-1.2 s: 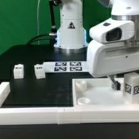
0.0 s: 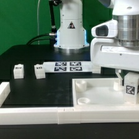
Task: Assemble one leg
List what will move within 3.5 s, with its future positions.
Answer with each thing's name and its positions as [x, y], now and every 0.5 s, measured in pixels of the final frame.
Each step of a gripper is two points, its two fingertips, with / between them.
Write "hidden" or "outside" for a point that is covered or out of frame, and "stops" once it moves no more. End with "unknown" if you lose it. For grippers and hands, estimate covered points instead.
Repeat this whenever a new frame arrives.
white tagged table leg: [132, 88] [132, 89] [132, 89] [132, 89] [132, 89] [132, 89] [128, 88] [120, 88]
white square tabletop: [107, 96] [107, 96] [107, 96] [107, 96] [107, 96] [107, 95] [103, 94] [97, 93]
gripper: [128, 85]/outside [132, 85]/outside [125, 84]/outside [121, 88]/outside [121, 91]/outside [126, 90]/[138, 88] [124, 89]/[137, 89] [111, 87]/[122, 91]

